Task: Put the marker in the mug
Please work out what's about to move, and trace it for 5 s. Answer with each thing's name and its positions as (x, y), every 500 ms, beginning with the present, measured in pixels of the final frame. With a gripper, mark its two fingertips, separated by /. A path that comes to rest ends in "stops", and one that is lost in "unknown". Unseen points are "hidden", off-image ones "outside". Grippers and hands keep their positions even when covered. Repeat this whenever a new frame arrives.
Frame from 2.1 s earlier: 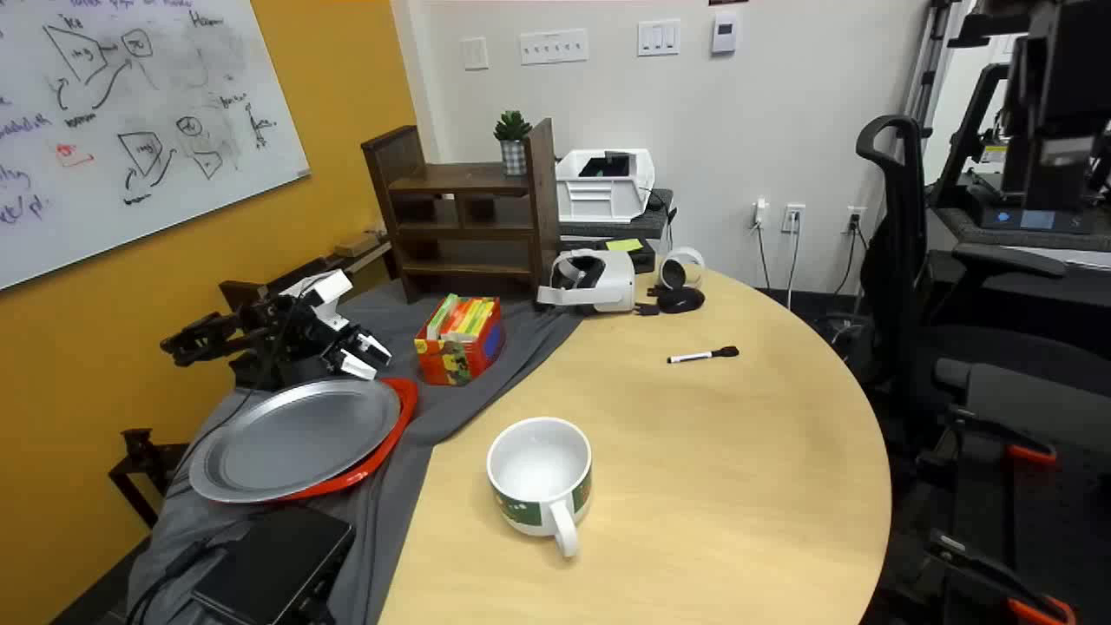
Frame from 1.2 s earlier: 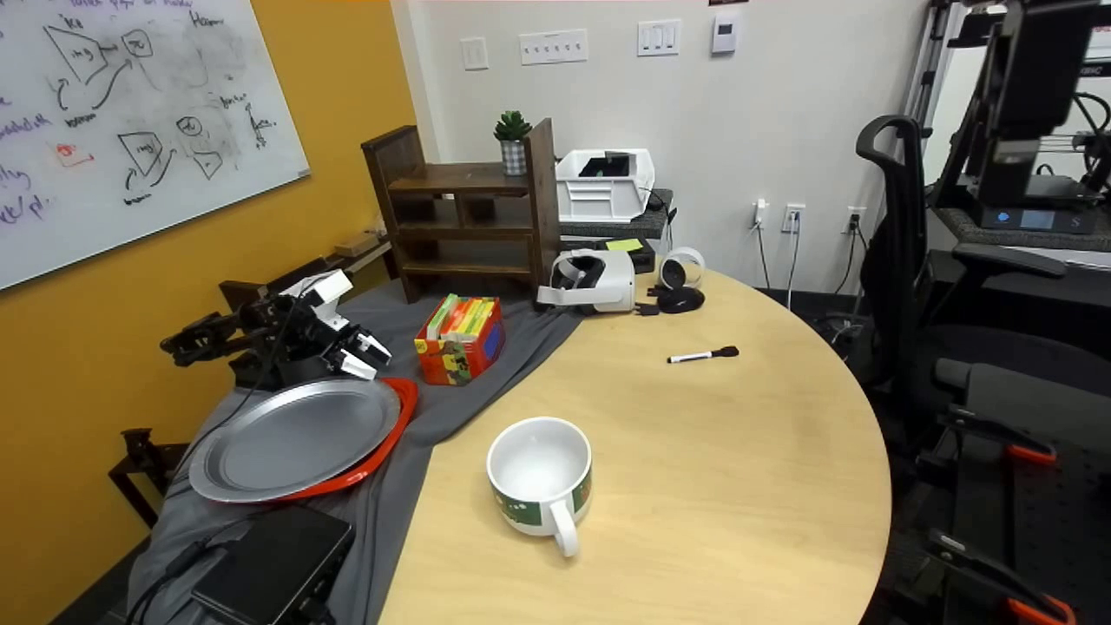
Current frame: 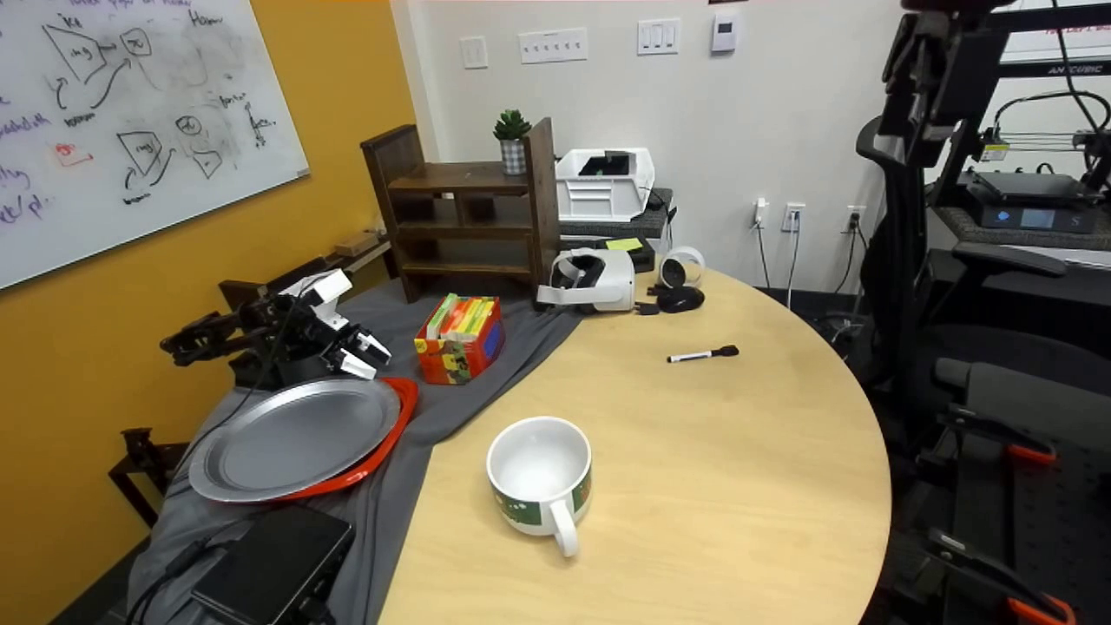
gripper: (886, 136)/(915, 166) (840, 158)/(867, 187) (814, 188)/(837, 218) (807, 207)/(827, 237) (799, 194)/(817, 223) (801, 206)/(821, 235) (795, 231)/(821, 258) (782, 251)/(813, 276) (767, 269)/(800, 292) (757, 288)/(788, 310) (742, 299)/(771, 322)

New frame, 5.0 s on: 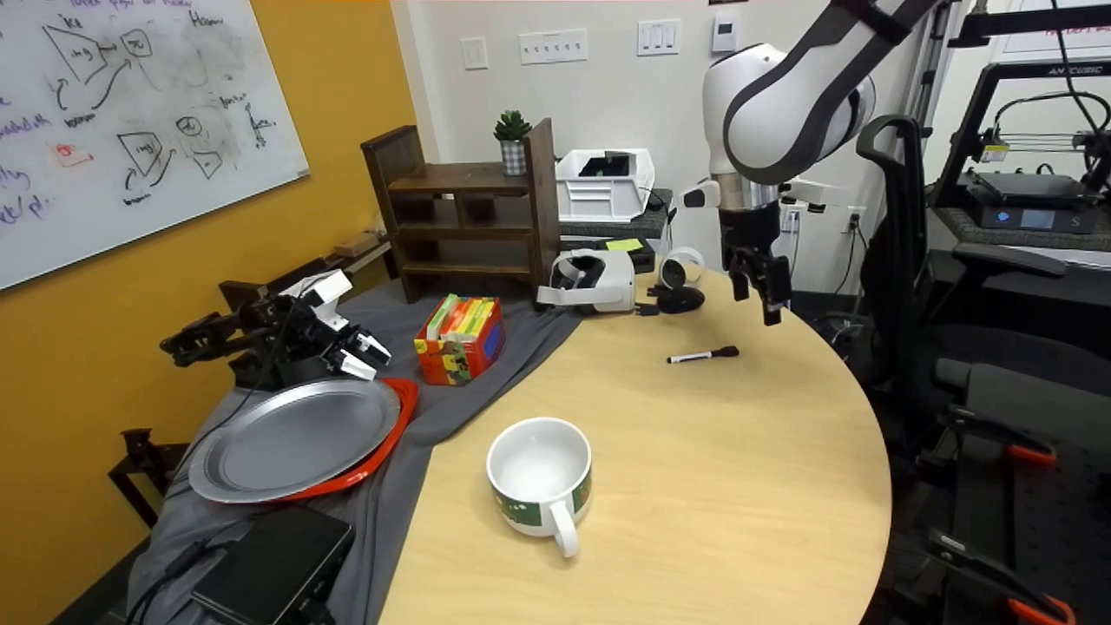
gripper: (742, 299)/(771, 322) (727, 308)/(754, 334) (728, 307)/(755, 334) (727, 304)/(755, 330) (709, 309)/(737, 334) (696, 323)/(723, 349) (695, 335)/(721, 362) (697, 341)/(719, 364) (698, 344)/(719, 367) (701, 350)/(709, 359) (700, 355)/(703, 358)

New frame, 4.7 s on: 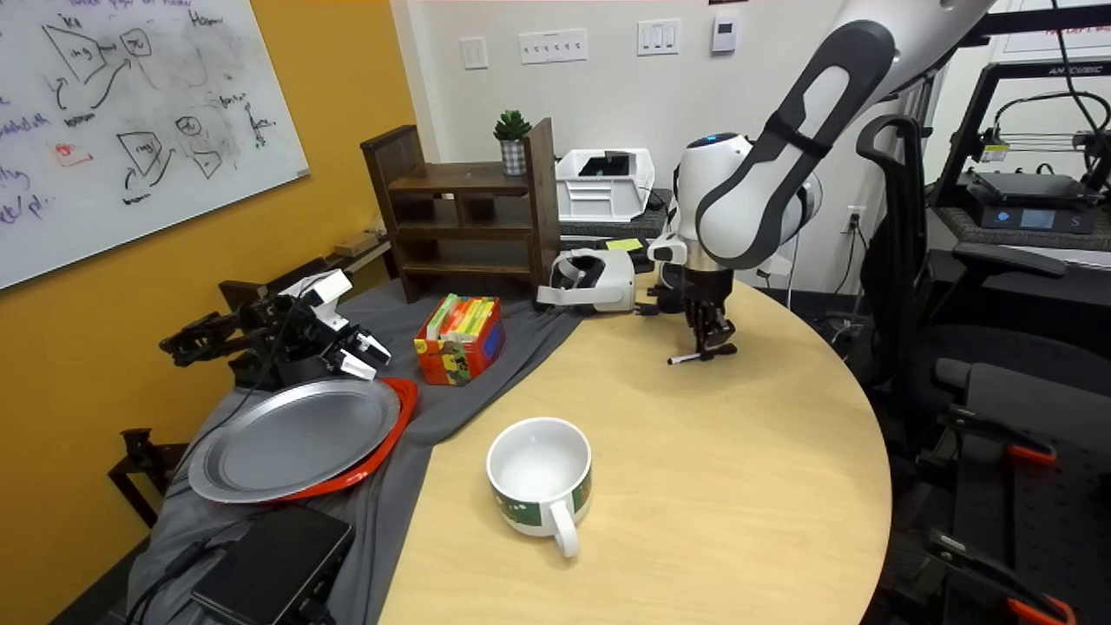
white marker with black cap: (703, 354) (693, 357) (688, 353) (683, 348) (679, 343) (674, 337) (670, 332) (669, 332) (668, 332) (664, 325) (657, 317)
gripper: (703, 353)/(706, 356) (694, 356)/(697, 359) (683, 349)/(685, 352) (683, 346)/(685, 350) (681, 336)/(683, 340) (672, 329)/(675, 334) (669, 329)/(672, 334) (668, 329)/(671, 334) (667, 330)/(670, 335) (667, 324)/(672, 329) (658, 313)/(664, 317)

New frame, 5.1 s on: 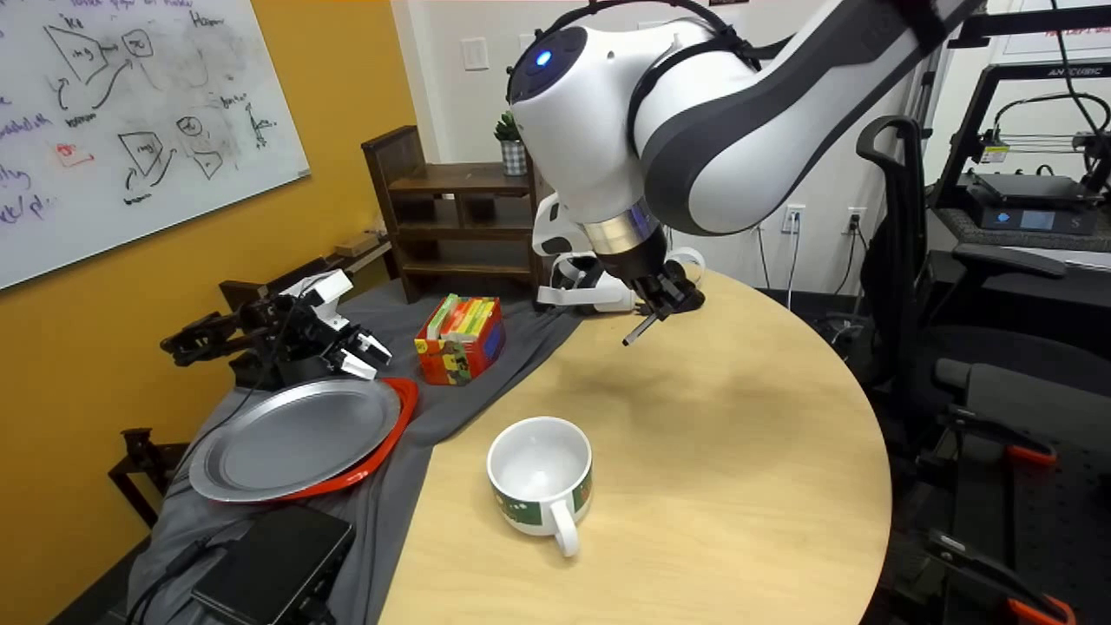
white marker with black cap: (656, 316) (637, 321) (621, 327) (611, 334) (601, 348) (591, 381) (570, 383) (562, 389) (557, 414) (551, 437) (546, 452)
gripper: (656, 311)/(662, 315) (635, 308)/(642, 312) (617, 323)/(624, 325) (608, 326)/(616, 328) (594, 338)/(603, 339) (583, 376)/(592, 376) (564, 377)/(572, 377) (557, 386)/(566, 385) (550, 402)/(558, 401) (542, 420)/(551, 419) (522, 426)/(557, 422)

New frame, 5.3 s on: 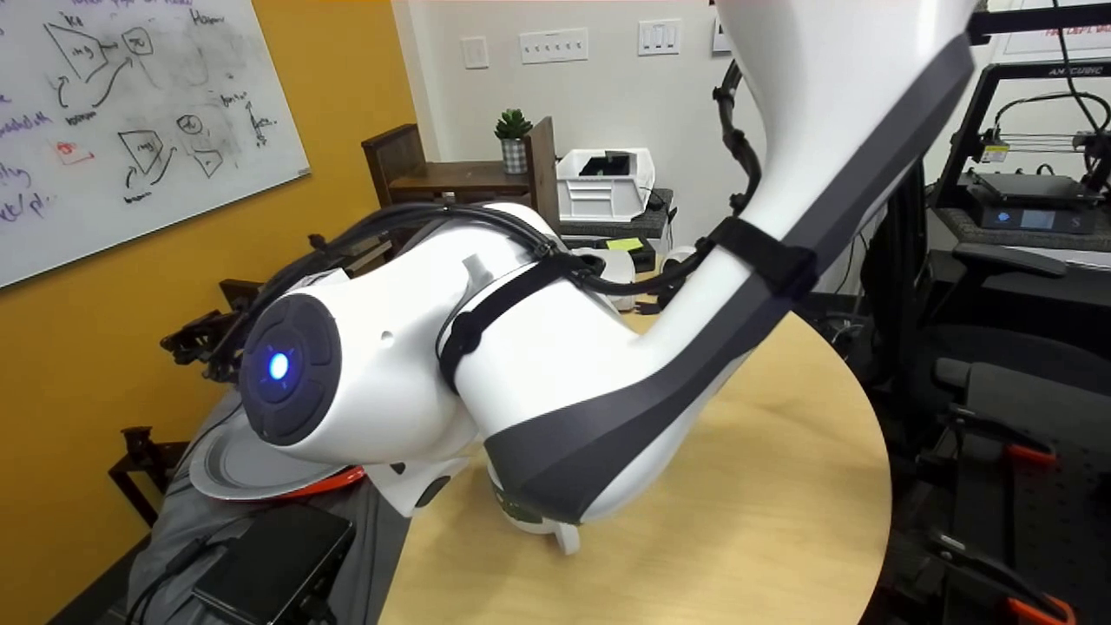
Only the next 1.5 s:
gripper: (502, 421)/(563, 414) (489, 382)/(559, 380) (506, 318)/(574, 329) (544, 276)/(610, 294)

